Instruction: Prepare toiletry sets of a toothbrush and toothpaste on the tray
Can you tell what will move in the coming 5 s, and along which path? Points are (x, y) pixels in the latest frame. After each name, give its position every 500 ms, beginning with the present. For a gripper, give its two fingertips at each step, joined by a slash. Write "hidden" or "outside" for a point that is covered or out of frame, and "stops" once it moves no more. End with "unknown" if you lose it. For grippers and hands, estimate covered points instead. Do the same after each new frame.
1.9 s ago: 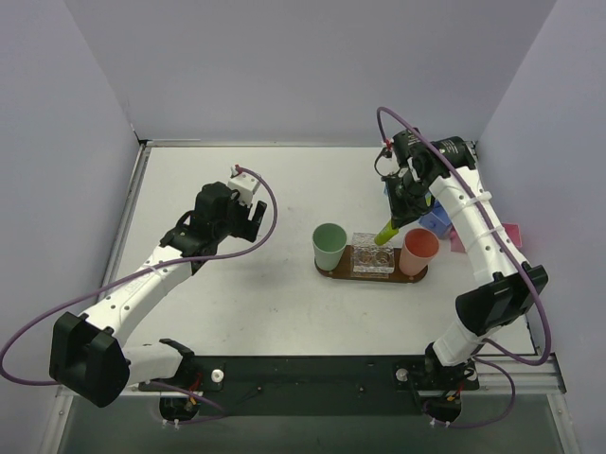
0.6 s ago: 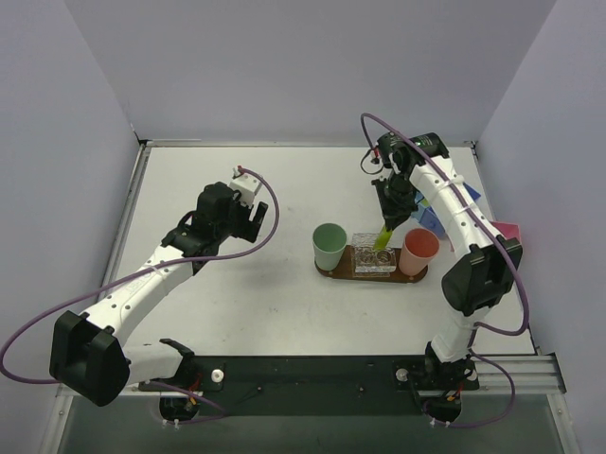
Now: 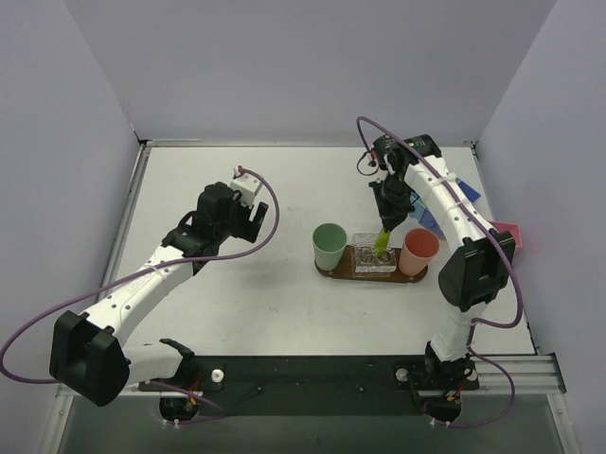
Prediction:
green toothpaste tube: hidden hidden (437, 195) (437, 195) (437, 195) (437, 195) (425, 191) (414, 186) (434, 192) (428, 192) (428, 192)
blue divided bin: (431, 194) (431, 194) (431, 194) (431, 194) (431, 194) (431, 194) (421, 190) (411, 186) (433, 193) (427, 192) (427, 192)
pink toothbrush: hidden hidden hidden (407, 174) (407, 174) (407, 174) (398, 170) (387, 170) (401, 192) (395, 190) (395, 190)
white toothbrush: hidden hidden hidden (409, 184) (409, 184) (409, 184) (400, 180) (391, 179) (415, 199) (408, 199) (408, 199)
robot's left gripper: (232, 209)/(259, 222) (232, 209)/(260, 223) (232, 208)/(259, 221) (204, 192)/(234, 193) (205, 185)/(234, 181) (199, 200)/(228, 195) (195, 201)/(224, 198) (183, 201)/(211, 196) stops
robot's right gripper: (387, 231)/(387, 231) (383, 230)/(389, 229) (379, 214)/(390, 213) (424, 173)/(429, 176) (433, 185)/(435, 187) (433, 191)/(436, 192) (421, 189)/(426, 191) (397, 190)/(402, 191) (427, 189)/(435, 191) (424, 188)/(433, 187) (423, 195)/(431, 195)

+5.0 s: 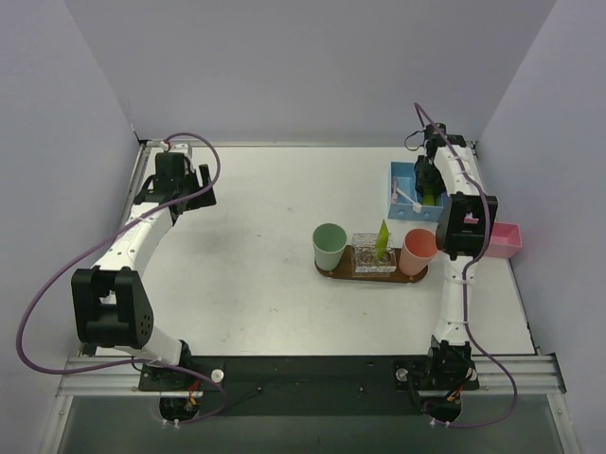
green toothpaste tube: (428, 192) (428, 192) (429, 194) (432, 181) (416, 155) (353, 131) (313, 137) (306, 140) (284, 140) (267, 134) (265, 126)
robot's left gripper: (185, 203)/(212, 198) (185, 203)/(212, 197) (184, 188)/(211, 183) (187, 174)/(212, 166) (227, 153)/(248, 144) (266, 136)/(283, 124) (297, 128)/(311, 115) (298, 129)/(304, 123) (291, 130)/(296, 123) (252, 115)/(256, 106) (256, 115)/(257, 106)
robot's right gripper: (423, 195)/(431, 195) (426, 197)/(426, 197) (428, 198)/(428, 198) (432, 179)/(432, 179) (415, 148)/(415, 148) (350, 129)/(350, 129) (312, 139)/(312, 139) (301, 143)/(301, 143) (298, 146)/(313, 141) (313, 112)/(325, 116) (286, 124)/(294, 131)

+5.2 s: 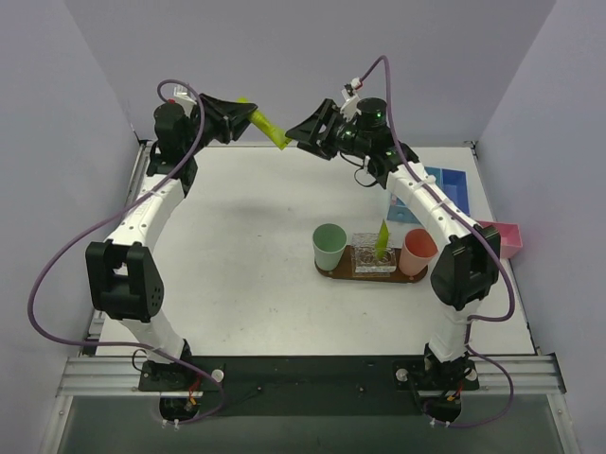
green toothpaste tube: (264, 123) (262, 119) (260, 115) (286, 123) (316, 136) (352, 172) (369, 202) (374, 226) (376, 233) (376, 235) (374, 237)
robot's left gripper: (254, 113)/(254, 104) (252, 108)/(251, 100) (253, 105)/(252, 96) (252, 108)/(251, 97) (225, 128)/(231, 113) (210, 162)/(228, 152) (204, 166)/(223, 158) (198, 164)/(219, 157) (198, 167)/(218, 160) stops
robot's right gripper: (287, 136)/(295, 143) (282, 130)/(287, 136) (279, 130)/(281, 132) (282, 130)/(282, 130) (335, 140)/(335, 140) (374, 185)/(374, 185) (381, 201)/(381, 201) (384, 221)/(384, 221) (387, 227)/(387, 227) (387, 229)/(387, 229) (382, 231)/(382, 231)

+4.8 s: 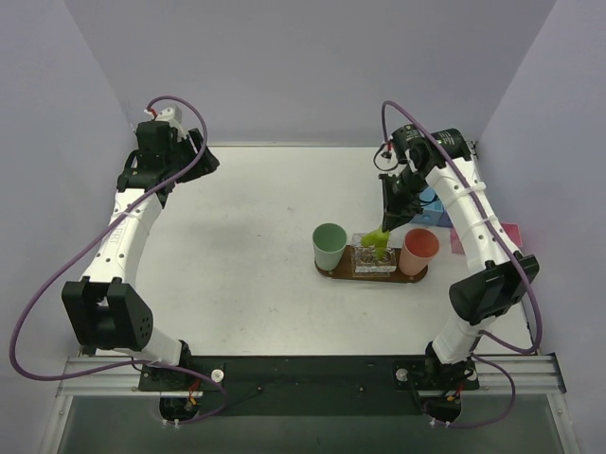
robot's right gripper: (384, 230)/(384, 230) (380, 232)/(380, 232) (378, 233)/(378, 233) (375, 235)/(375, 235) (371, 238)/(371, 238) (371, 232)/(371, 232) (368, 234)/(369, 234) (362, 221)/(370, 221) (362, 210)/(372, 211) (405, 195)/(414, 198) (395, 194)/(401, 196)

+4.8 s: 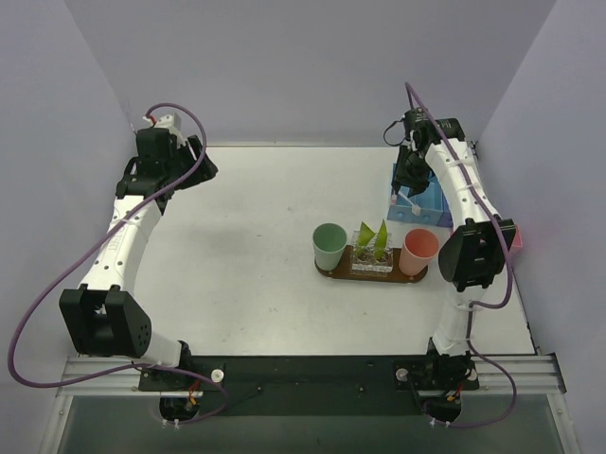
pink toothbrush: (395, 191) (395, 191) (395, 191) (395, 191) (395, 191) (397, 186) (403, 157) (377, 196) (384, 254) (392, 273) (396, 279)
robot's left gripper: (196, 176)/(217, 168) (195, 172)/(216, 164) (195, 171)/(216, 163) (195, 171)/(216, 163) (195, 171)/(216, 163) (195, 171)/(216, 163) (200, 174)/(221, 168) (213, 195)/(235, 193) (222, 206)/(243, 206) (235, 206)/(256, 209) (231, 206)/(252, 210)
robot's right gripper: (399, 193)/(406, 195) (394, 198)/(401, 200) (395, 196)/(401, 197) (391, 202)/(395, 203) (392, 203)/(395, 203) (396, 198)/(398, 198) (404, 174)/(407, 174) (380, 221)/(383, 220) (400, 281)/(403, 281) (410, 298)/(412, 297) (408, 298)/(411, 298)

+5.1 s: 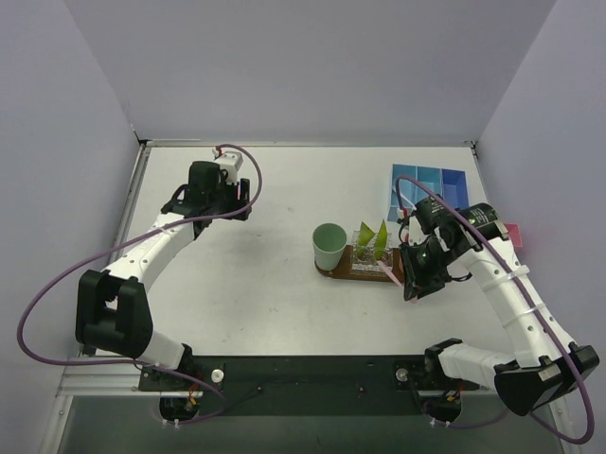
pink toothbrush: (397, 281) (397, 278) (391, 268) (388, 266) (385, 263) stops
robot's left gripper: (230, 206)/(252, 209) (230, 205)/(251, 209) (229, 205)/(251, 208) (229, 204)/(250, 208) (227, 204)/(249, 208) (227, 204)/(248, 208) (226, 204)/(248, 208) (226, 203)/(248, 207) (220, 201)/(242, 205) (204, 194)/(227, 198) (204, 195)/(227, 199)
robot's right gripper: (407, 298)/(410, 297) (406, 293)/(409, 293) (401, 284)/(404, 283) (399, 280)/(402, 280) (395, 276)/(398, 276) (390, 272)/(393, 272) (388, 271)/(394, 270) (386, 263)/(396, 261) (401, 207)/(410, 207) (414, 201)/(423, 202) (411, 211)/(420, 211)

